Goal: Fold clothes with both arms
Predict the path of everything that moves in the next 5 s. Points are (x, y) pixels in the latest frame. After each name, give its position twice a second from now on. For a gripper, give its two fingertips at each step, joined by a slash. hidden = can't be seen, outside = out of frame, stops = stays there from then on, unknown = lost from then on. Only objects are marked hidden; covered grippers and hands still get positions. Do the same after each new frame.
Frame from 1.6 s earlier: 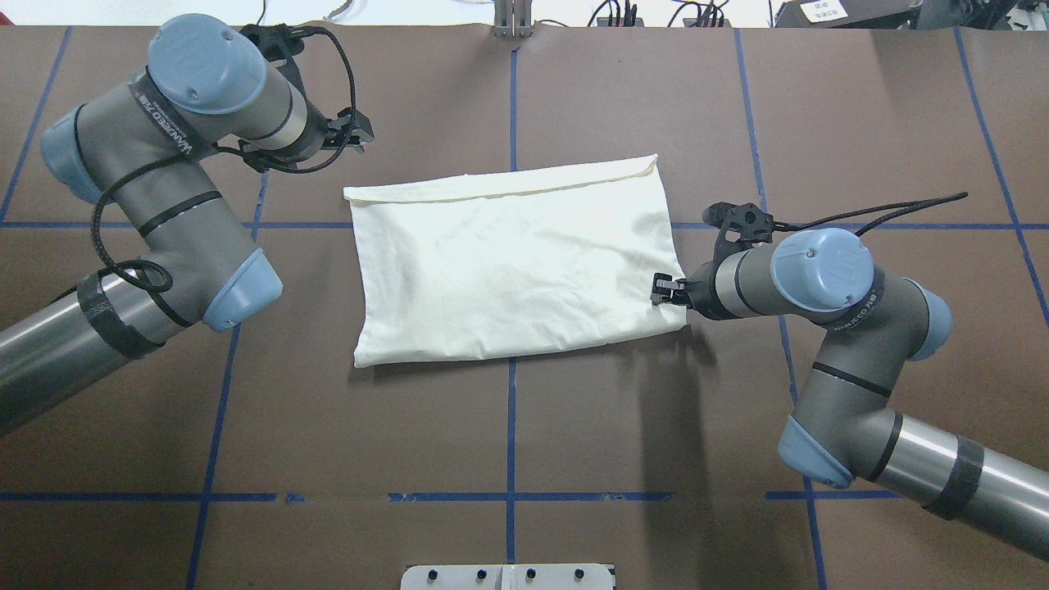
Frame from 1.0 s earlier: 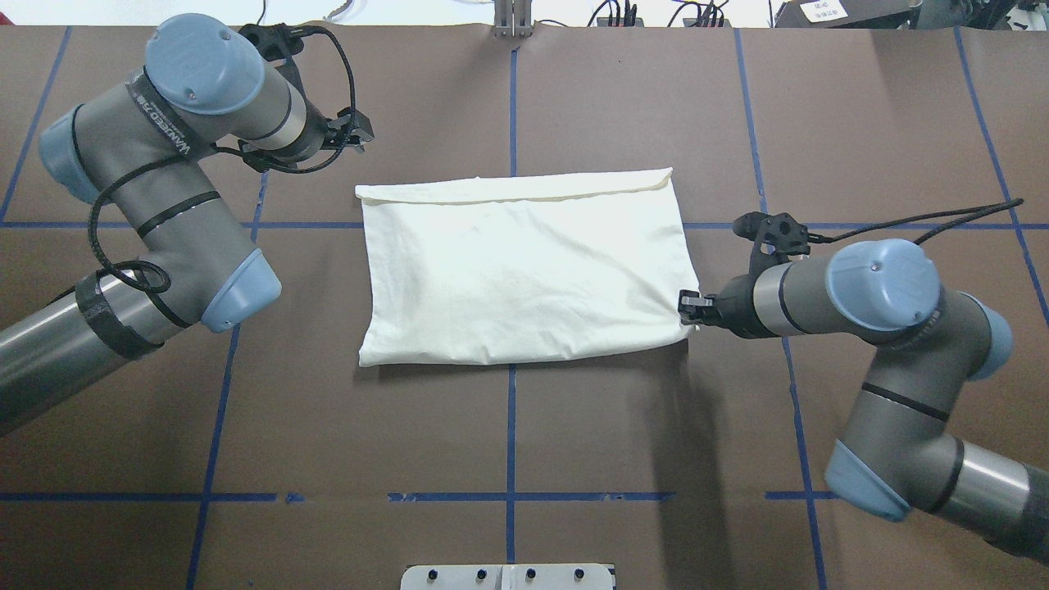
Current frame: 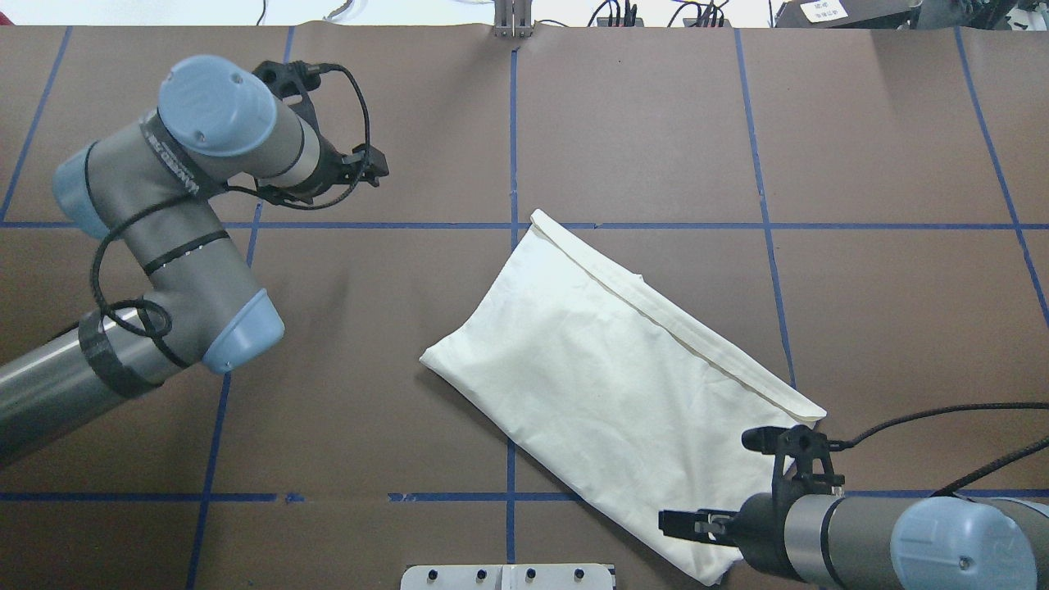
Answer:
white folded garment: (621, 393) (621, 393) (621, 393) (621, 393) (613, 388) (565, 355) (528, 320) (509, 294) (503, 285) stops
robot's left gripper: (312, 194)/(372, 179) (381, 342)/(437, 320) (417, 380)/(463, 357) (431, 373)/(469, 352) (447, 359)/(449, 358) (414, 294)/(416, 294) (419, 167)/(420, 166) (410, 143)/(418, 139) (361, 135)/(412, 113) (320, 154)/(380, 133) (308, 163)/(369, 142)
robot's right gripper: (665, 527)/(707, 530) (629, 377)/(686, 392) (620, 330)/(676, 349) (621, 327)/(677, 347) (623, 326)/(679, 345) (625, 323)/(681, 342) (624, 322)/(680, 341) (625, 322)/(681, 342) (628, 327)/(686, 342) (583, 333)/(647, 337) (572, 359)/(633, 356)

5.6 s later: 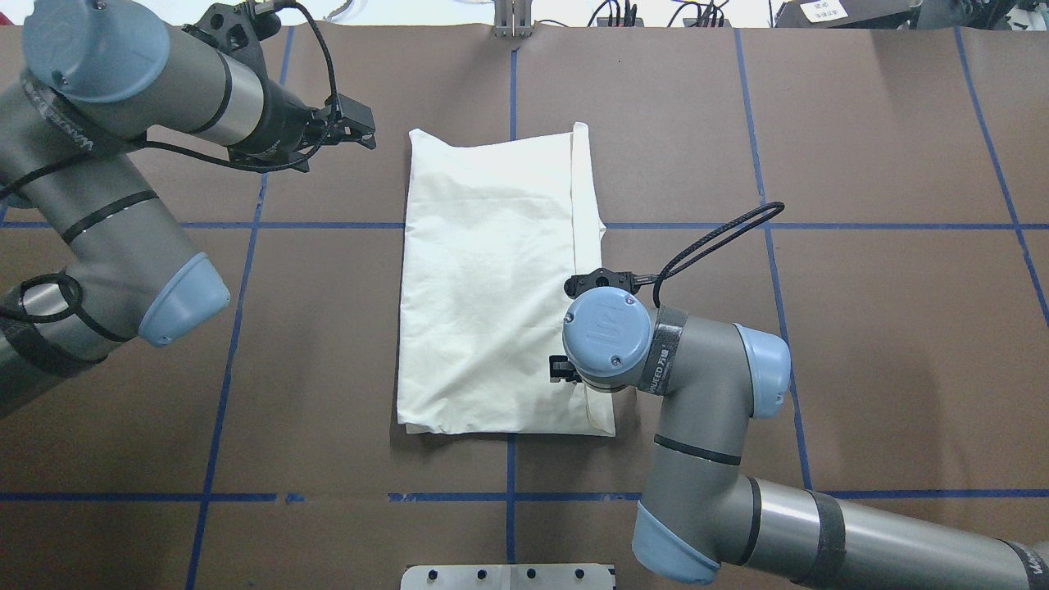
robot's left gripper: (309, 163)/(370, 142) (311, 165)/(371, 144) (314, 164)/(375, 143) (319, 163)/(380, 143) (331, 190)/(390, 167) (379, 316)/(431, 282) (391, 394)/(438, 363) (393, 405)/(434, 379) (402, 421)/(439, 398) (417, 418)/(419, 417) (419, 419)/(421, 418)
robot's right gripper: (579, 377)/(640, 373) (587, 373)/(648, 369) (599, 363)/(660, 358) (647, 357)/(709, 350) (629, 340)/(694, 333) (586, 328)/(653, 327) (569, 325)/(637, 330) (569, 325)/(636, 330) (568, 325)/(635, 330) (563, 331)/(630, 339) (532, 365)/(591, 395)

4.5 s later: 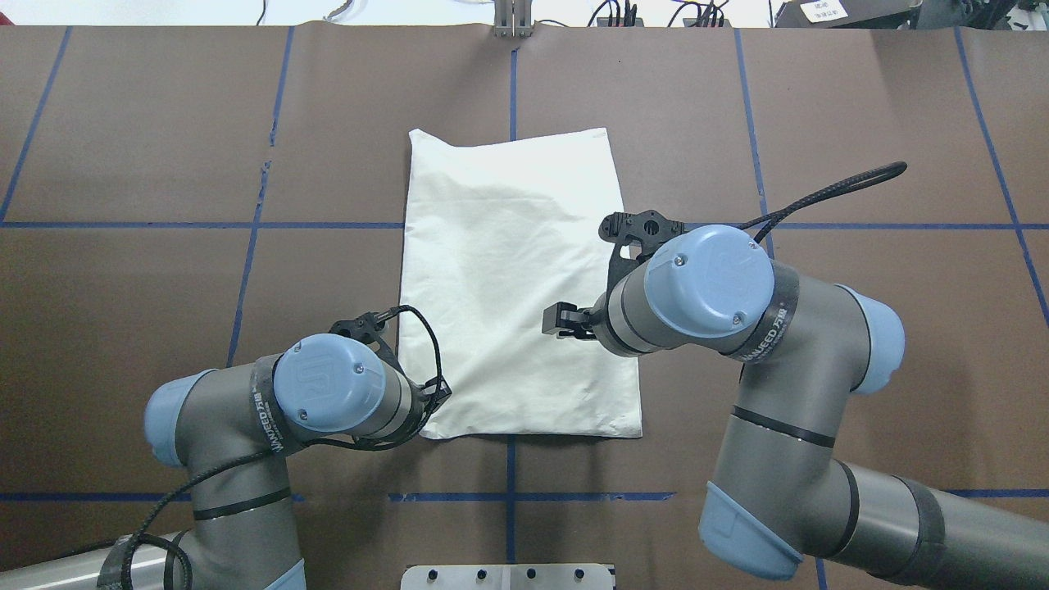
white folded garment: (516, 287) (516, 287) (516, 288) (516, 289) (516, 290) (516, 290) (516, 294) (516, 311) (518, 381) (516, 375) (522, 317)
robot's left gripper: (417, 418)/(419, 417) (419, 419)/(421, 418) (427, 418)/(429, 417) (428, 418)/(430, 417) (427, 417)/(430, 416) (426, 417)/(429, 415) (428, 416)/(430, 415) (427, 423)/(429, 422) (418, 505)/(420, 504) (422, 451)/(424, 450) (428, 282)/(430, 280)
robot's right gripper: (562, 332)/(629, 340) (532, 366)/(590, 396) (546, 392)/(597, 429) (560, 405)/(611, 443) (561, 409)/(607, 443) (567, 414)/(591, 432) (567, 409)/(569, 411) (567, 429)/(570, 431) (556, 510)/(559, 512) (582, 405)/(585, 406) (583, 285)/(585, 287)

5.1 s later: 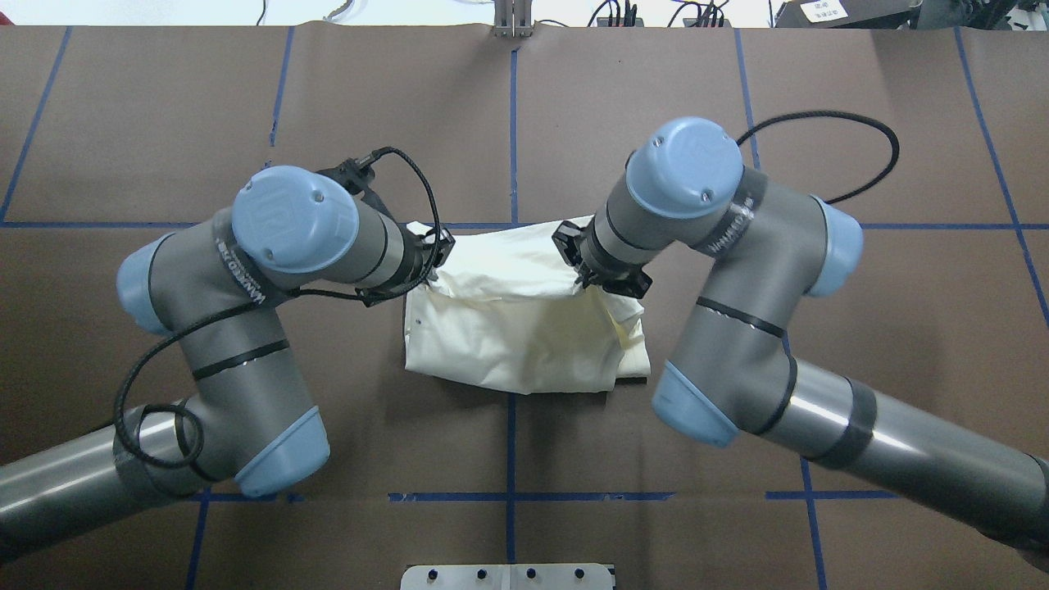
white folded garment: (523, 310) (515, 283) (516, 272) stops
robot's left gripper: (427, 269)/(429, 267) (418, 220)/(422, 217) (397, 218)/(439, 194) (408, 249)/(456, 221) (428, 290)/(476, 263) (428, 304)/(478, 283) (427, 305)/(476, 285) (403, 330)/(454, 311) (417, 387)/(469, 372) (403, 368)/(455, 352) (386, 335)/(438, 317)
robot's right gripper: (580, 273)/(583, 275) (569, 214)/(579, 220) (565, 165)/(611, 192) (633, 135)/(687, 164) (687, 120)/(743, 148) (689, 116)/(745, 144) stops

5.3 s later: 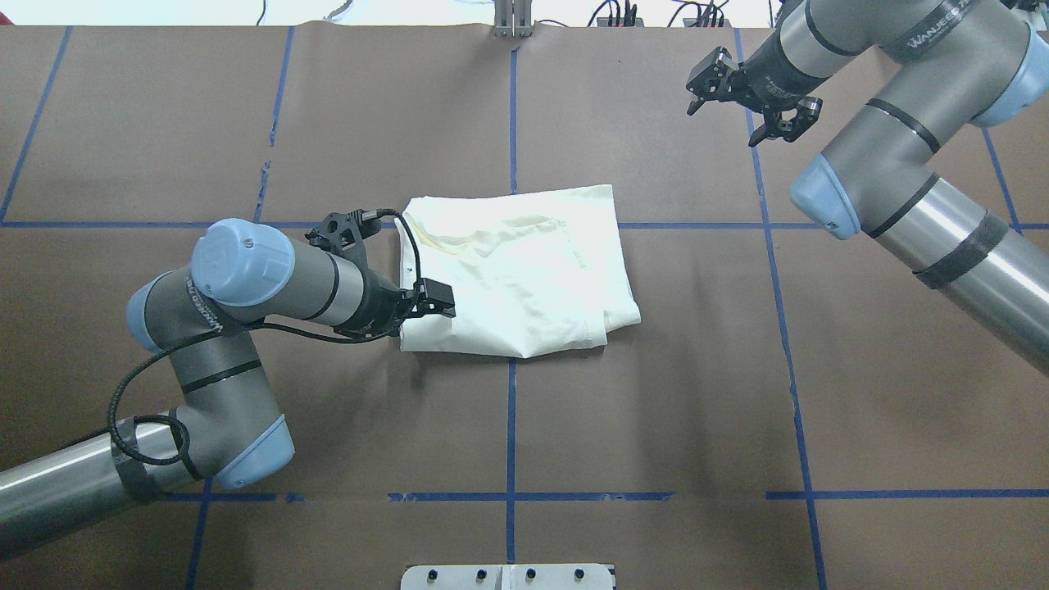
white folded garment: (516, 272) (516, 272) (513, 282) (509, 294) stops
robot's left gripper: (399, 328)/(450, 311) (414, 330)/(466, 313) (431, 372)/(484, 359) (440, 406)/(494, 396) (382, 393)/(435, 381) (248, 248)/(304, 243) (37, 122)/(106, 137) outside outside outside outside
robot's right gripper: (692, 112)/(748, 141) (693, 114)/(749, 142) (694, 113)/(750, 142) (695, 111)/(751, 139) (706, 112)/(762, 140) (788, 118)/(847, 133) (955, 131)/(1019, 129) outside outside stops

